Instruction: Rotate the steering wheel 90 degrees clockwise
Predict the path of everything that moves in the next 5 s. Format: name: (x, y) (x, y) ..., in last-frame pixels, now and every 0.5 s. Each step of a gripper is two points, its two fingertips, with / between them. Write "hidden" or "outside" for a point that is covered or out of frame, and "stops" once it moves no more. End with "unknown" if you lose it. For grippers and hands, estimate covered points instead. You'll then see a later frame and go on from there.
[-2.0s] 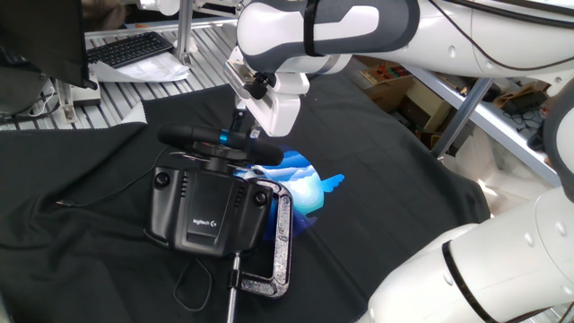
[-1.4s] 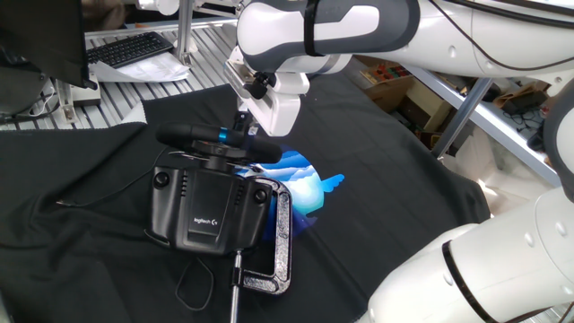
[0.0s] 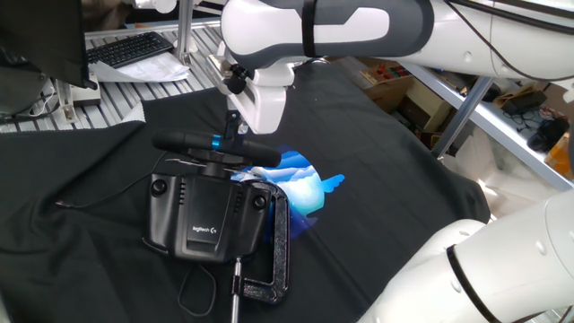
gripper: (235, 149)/(230, 140) (235, 146)/(230, 139) (234, 145)/(229, 138) (230, 141)/(227, 135) stops

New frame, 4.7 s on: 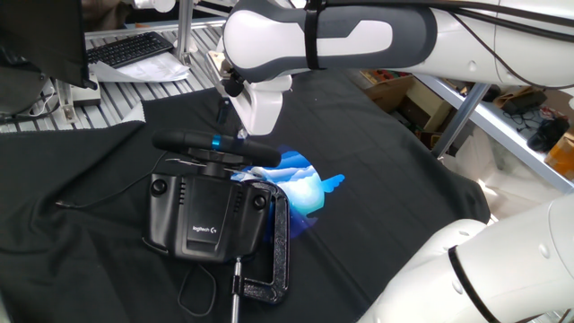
gripper: (228, 138)/(228, 138) (235, 153)/(221, 124) (236, 157)/(221, 128) (236, 159)/(222, 130) (237, 162)/(222, 132) (237, 163)/(223, 133) (237, 163)/(223, 133) (237, 163)/(223, 133) (237, 163)/(223, 133) (233, 156)/(227, 145) (226, 155)/(221, 144)

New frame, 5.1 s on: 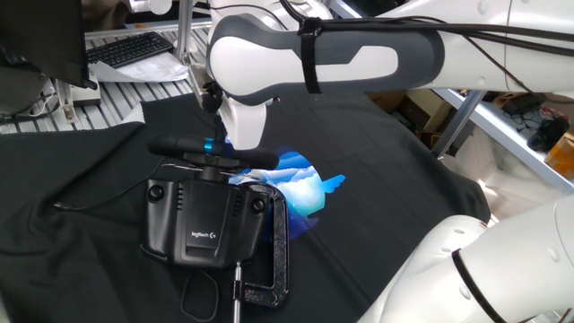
gripper: (226, 155)/(221, 144) (225, 154)/(221, 144) (223, 150)/(219, 141) (224, 147)/(218, 140) (224, 145)/(218, 140) (224, 144)/(219, 140) (223, 142)/(219, 140) (222, 141)/(219, 140) (220, 139)/(219, 139) stops

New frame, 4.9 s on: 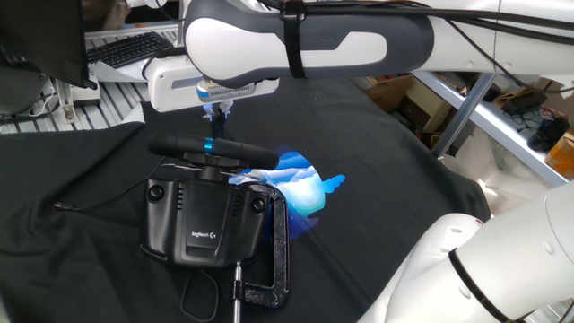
gripper: (217, 137)/(217, 137) (217, 137)/(217, 137) (219, 134)/(219, 134) (230, 129)/(230, 129) (239, 126)/(239, 126) (235, 126)/(235, 126) (234, 130)/(234, 130) (234, 132)/(234, 132) (230, 139)/(230, 139) (229, 144)/(229, 144) (233, 147)/(233, 147)

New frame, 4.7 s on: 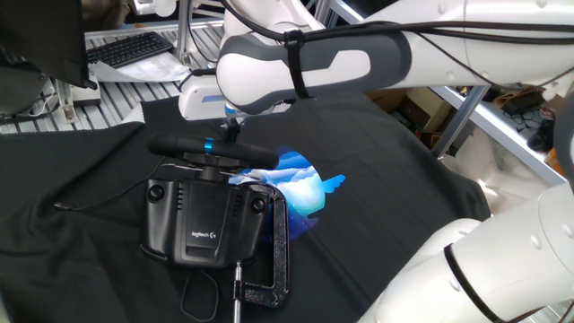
gripper: (229, 144)/(229, 144) (233, 147)/(233, 147) (229, 148)/(229, 148) (229, 148)/(229, 148) (228, 148)/(228, 148) (224, 146)/(224, 146) (219, 144)/(219, 144) (217, 143)/(217, 143) stops

